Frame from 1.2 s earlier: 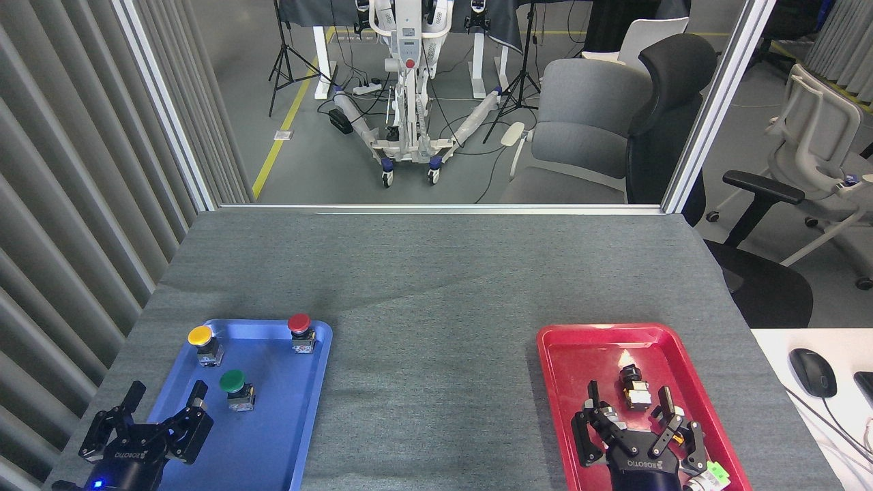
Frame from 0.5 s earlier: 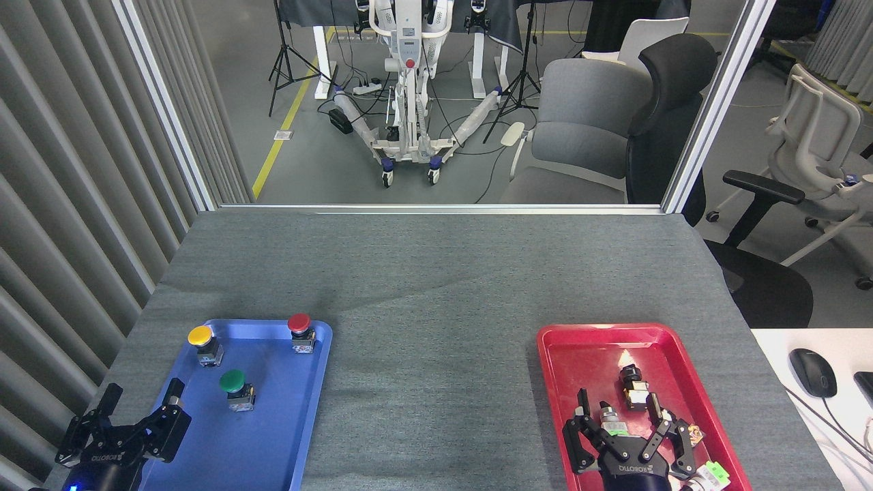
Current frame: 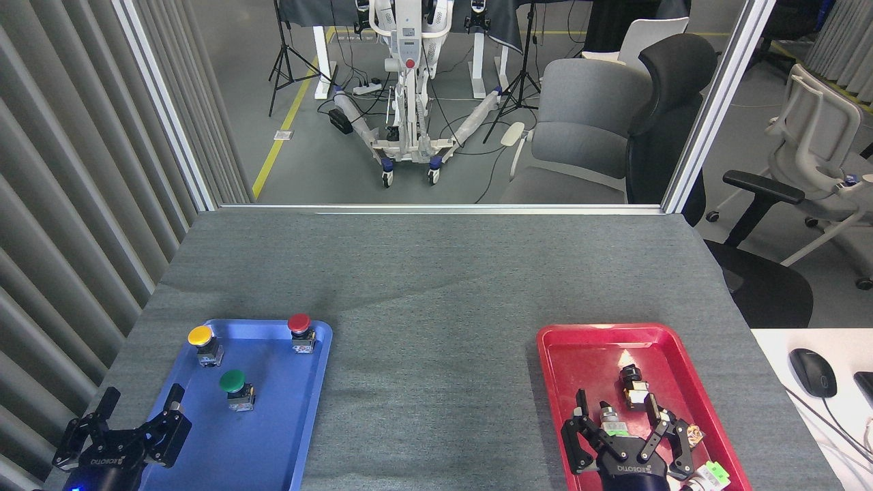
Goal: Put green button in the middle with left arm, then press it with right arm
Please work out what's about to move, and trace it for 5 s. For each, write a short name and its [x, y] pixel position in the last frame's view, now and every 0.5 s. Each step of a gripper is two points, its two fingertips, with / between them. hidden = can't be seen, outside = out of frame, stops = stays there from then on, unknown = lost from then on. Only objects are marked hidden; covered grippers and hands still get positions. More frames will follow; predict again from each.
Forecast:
green push button: [237, 390] [237, 390] [237, 390] [237, 390] [237, 390] [237, 390] [240, 391] [278, 370] [429, 383] [463, 400] [460, 405]
robot's left gripper: [114, 383]/[174, 380] [113, 382]/[175, 380] [114, 383]/[175, 381] [134, 393]/[193, 392] [199, 402]/[252, 406] [229, 385]/[269, 386] [239, 383]/[255, 383] [271, 363]/[272, 363] [465, 363]/[467, 365] [466, 392]/[473, 398] [445, 385]/[485, 419]
robot's right gripper: [646, 393]/[582, 390] [638, 393]/[575, 391] [637, 393]/[574, 392] [636, 393]/[573, 391] [638, 393]/[575, 392] [638, 393]/[575, 392] [641, 391]/[577, 389] [641, 390]/[577, 388] [641, 395]/[577, 392] [615, 389]/[571, 389] [544, 366]/[544, 366]

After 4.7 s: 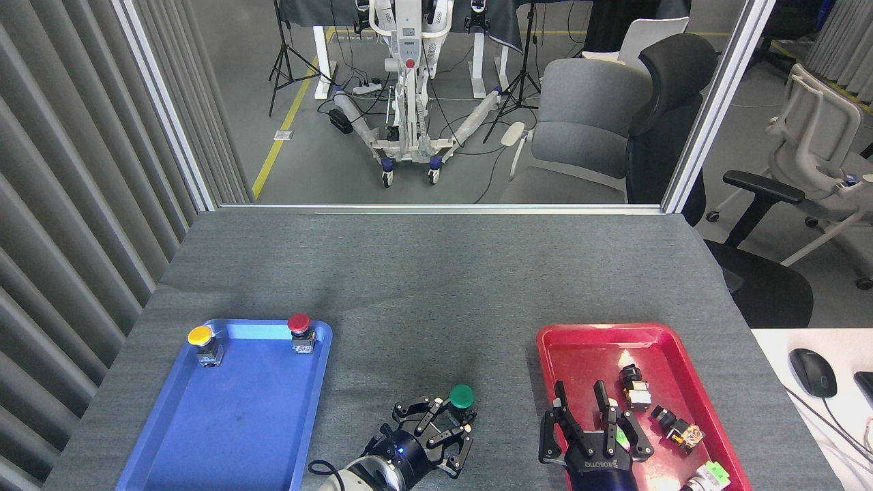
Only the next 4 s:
robot's left gripper: [452, 389]/[479, 413] [436, 378]/[477, 411] [258, 363]/[311, 373] [192, 386]/[249, 387] [179, 387]/[237, 386] [170, 389]/[229, 387] [168, 390]/[227, 387] [158, 396]/[217, 391] unknown
robot's right gripper: [585, 379]/[569, 379] [515, 360]/[515, 360] [457, 373]/[457, 373] [456, 390]/[456, 390] [464, 391]/[464, 391] [523, 361]/[468, 368] [616, 389]/[558, 384] [645, 394]/[586, 391] unknown

